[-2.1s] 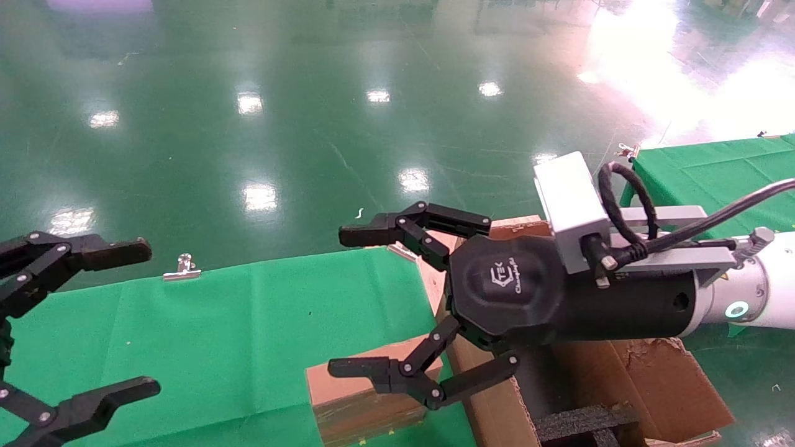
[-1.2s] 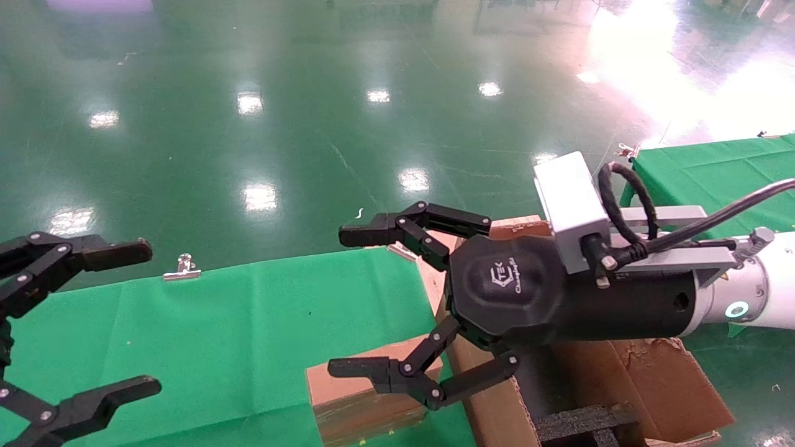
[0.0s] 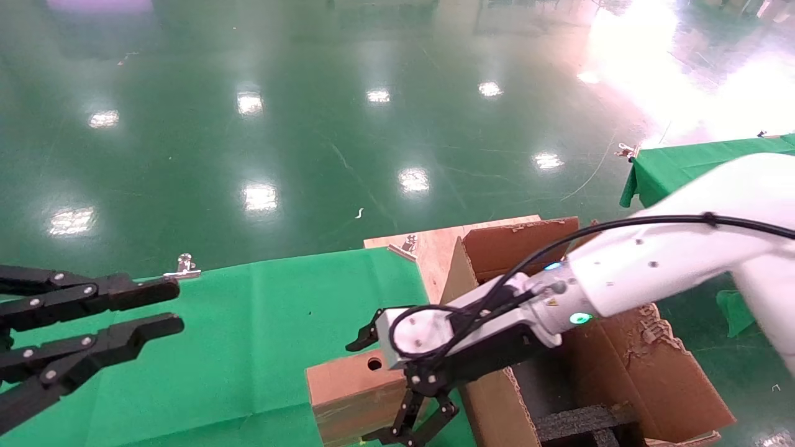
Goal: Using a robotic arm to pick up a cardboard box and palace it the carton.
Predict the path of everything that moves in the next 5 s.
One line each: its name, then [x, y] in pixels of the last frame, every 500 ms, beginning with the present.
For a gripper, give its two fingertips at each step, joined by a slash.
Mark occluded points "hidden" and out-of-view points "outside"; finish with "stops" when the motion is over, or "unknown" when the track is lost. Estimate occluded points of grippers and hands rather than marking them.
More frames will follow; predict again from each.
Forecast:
small brown cardboard box: [371, 391] [371, 391] [371, 391] [371, 391] [368, 356] [364, 311] [370, 252] [445, 202] [555, 222] [601, 244] [598, 253]
robot's left gripper: [81, 352]/[79, 315] [83, 337]/[82, 328] [83, 336]/[82, 328] [81, 352]/[79, 315] [67, 384]/[64, 293] [50, 408]/[48, 281] stops
robot's right gripper: [369, 424]/[355, 354] [382, 404]/[360, 345] [398, 405]/[371, 350] [396, 404]/[371, 352] [388, 398]/[371, 361] [377, 363]/[370, 344] [386, 232]/[382, 218] [456, 188]/[455, 175] [583, 199]/[584, 189] [619, 229]/[621, 220] [615, 242]/[618, 234]

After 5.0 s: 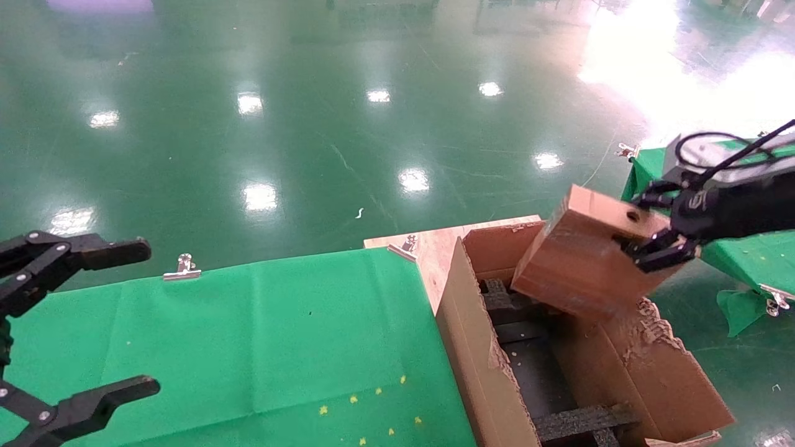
small brown cardboard box: [598, 253] [610, 292] [622, 331] [629, 336] [634, 332] [632, 329] [625, 326] [617, 305] [613, 322] [605, 336] [596, 345]
robot's right gripper: [615, 242]/[618, 234] [624, 285]/[628, 280] [638, 306]/[643, 303] [645, 302]/[650, 300] [659, 303]/[666, 302] [636, 307]/[643, 306] [624, 293]/[631, 292] [620, 283]/[626, 282] [616, 299]/[622, 298] [605, 315]/[610, 314] [592, 330]/[597, 328]

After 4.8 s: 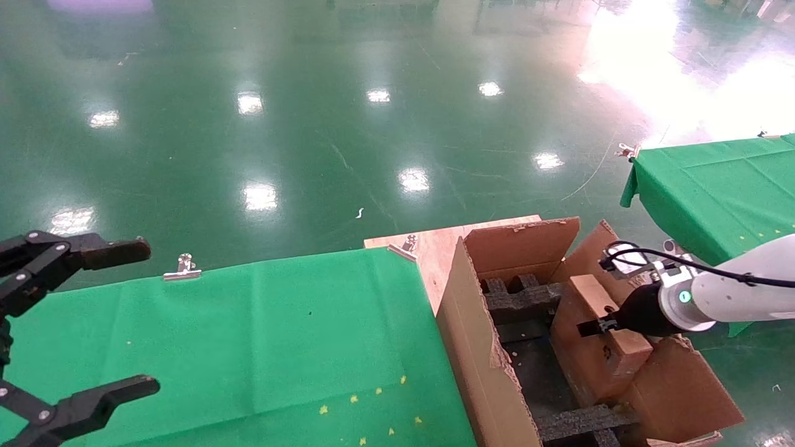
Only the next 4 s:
small brown cardboard box: [599, 341] [593, 350] [591, 351] [588, 354] [584, 361] [579, 368] stops
robot's right gripper: [596, 323]/[602, 321] [587, 340]/[592, 338] [585, 342]/[591, 339] [578, 333]/[595, 327] [563, 298]/[593, 288] [521, 223]/[558, 209] [494, 192]/[531, 179] [453, 220]/[486, 200] [398, 257]/[424, 223]

